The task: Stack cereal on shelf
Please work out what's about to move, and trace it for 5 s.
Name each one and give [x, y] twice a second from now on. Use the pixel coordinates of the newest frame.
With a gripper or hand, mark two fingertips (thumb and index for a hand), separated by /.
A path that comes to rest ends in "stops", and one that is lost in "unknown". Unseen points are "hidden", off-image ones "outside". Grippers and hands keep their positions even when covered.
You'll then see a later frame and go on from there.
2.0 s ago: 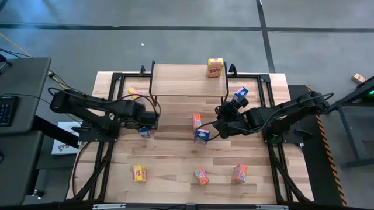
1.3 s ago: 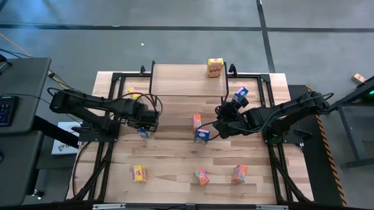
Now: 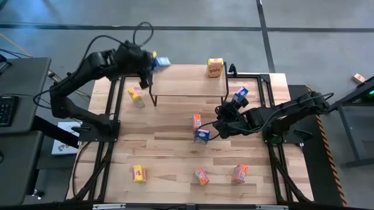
blue cereal box: [161, 63] [162, 43] [162, 57] [161, 68] [163, 69] stops
hand on the left: outside outside [119, 207]/[115, 197] [120, 209]/[116, 201] [122, 209]/[120, 201] [124, 207]/[122, 198] [124, 206]/[123, 197] [124, 205]/[123, 197] [125, 205]/[124, 198] [126, 206]/[125, 200] [128, 207]/[125, 201]
robot's left gripper: [149, 60]/[152, 67] [152, 41]/[155, 48] [157, 55]/[158, 62] [153, 64]/[154, 70] [156, 63]/[157, 70] [157, 64]/[157, 71] [157, 63]/[157, 70] [157, 62]/[157, 68] [158, 64]/[157, 70] stops
robot's right gripper: [217, 108]/[223, 102] [217, 108]/[223, 102] [217, 109]/[223, 102] [216, 110]/[223, 104] [215, 110]/[222, 104] [215, 110]/[222, 104] [215, 110]/[222, 104] [215, 110]/[221, 104] [214, 113]/[220, 107] [214, 125]/[219, 119] [213, 127]/[217, 120]

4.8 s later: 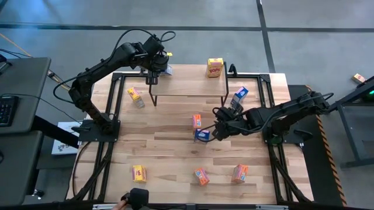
robot's right gripper: [214, 121]/[219, 114] [214, 128]/[217, 120] [218, 105]/[222, 98] [232, 101]/[236, 94] [230, 113]/[233, 105] [232, 115]/[235, 108] stops

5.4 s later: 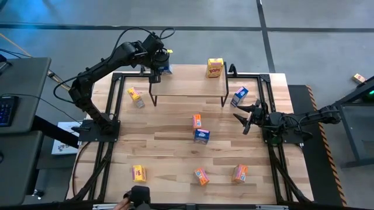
hand on the left: [131, 205]/[128, 198] [130, 205]/[128, 199] [130, 205]/[127, 199] [127, 204]/[125, 198] [125, 203]/[122, 197] [122, 202]/[120, 195] outside outside outside outside outside
robot's left gripper: [161, 63]/[162, 71] [161, 65]/[161, 72] [161, 65]/[161, 72] [161, 64]/[161, 73] [160, 62]/[161, 71] [158, 57]/[159, 66] [152, 53]/[155, 63] [150, 62]/[153, 72] [153, 73]/[155, 83] [162, 83]/[164, 93] [166, 88]/[168, 98]

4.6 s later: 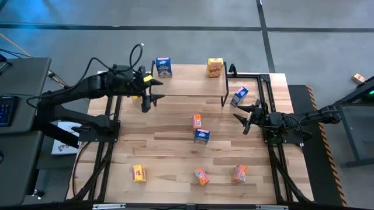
robot's left gripper: [163, 84]/[165, 95] [166, 90]/[168, 100] [167, 92]/[169, 102] [167, 92]/[168, 102] [167, 92]/[168, 102] [160, 85]/[162, 96] [150, 83]/[154, 93] [151, 86]/[155, 96] [155, 88]/[159, 97] stops
robot's right gripper: [233, 114]/[236, 107] [231, 123]/[234, 112] [231, 125]/[233, 112] [233, 120]/[233, 114] [238, 115]/[235, 109] [240, 106]/[239, 97] [224, 97]/[229, 92] [213, 98]/[223, 95] [201, 107]/[213, 106] [197, 112]/[209, 110] [194, 116]/[206, 113]

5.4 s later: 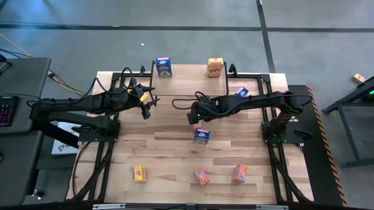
orange cereal box: [197, 122] [197, 122] [197, 122] [195, 121] [192, 116] [182, 96] [189, 64] [192, 48] [190, 59] [189, 69] [189, 72]
hand on the right: outside outside outside outside outside outside outside [228, 209]/[229, 205] [221, 209]/[223, 205] [215, 209]/[217, 206] [212, 209]/[214, 205]
robot's right gripper: [192, 118]/[204, 115] [192, 123]/[203, 120] [193, 123]/[202, 120] [194, 123]/[200, 120] [189, 117]/[193, 113] [183, 96]/[185, 90] [190, 63]/[191, 56] [195, 46]/[197, 40] [194, 63]/[194, 57] [193, 70]/[193, 64] [192, 73]/[191, 68]

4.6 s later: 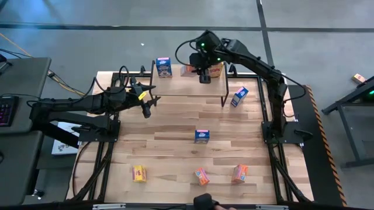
hand on the right: [214, 209]/[216, 206] [212, 209]/[213, 205] [210, 209]/[212, 204] [211, 208]/[213, 201] [211, 206]/[213, 199] [210, 204]/[212, 196] [210, 203]/[213, 196] [216, 209]/[218, 205] outside outside outside
robot's right gripper: [192, 72]/[192, 66] [192, 74]/[191, 68] [192, 75]/[191, 69] [192, 75]/[191, 69] [191, 74]/[191, 66] [188, 69]/[188, 61] [188, 65]/[188, 57] [194, 72]/[194, 63] [201, 102]/[200, 93] [205, 119]/[205, 110] [204, 132]/[204, 121]

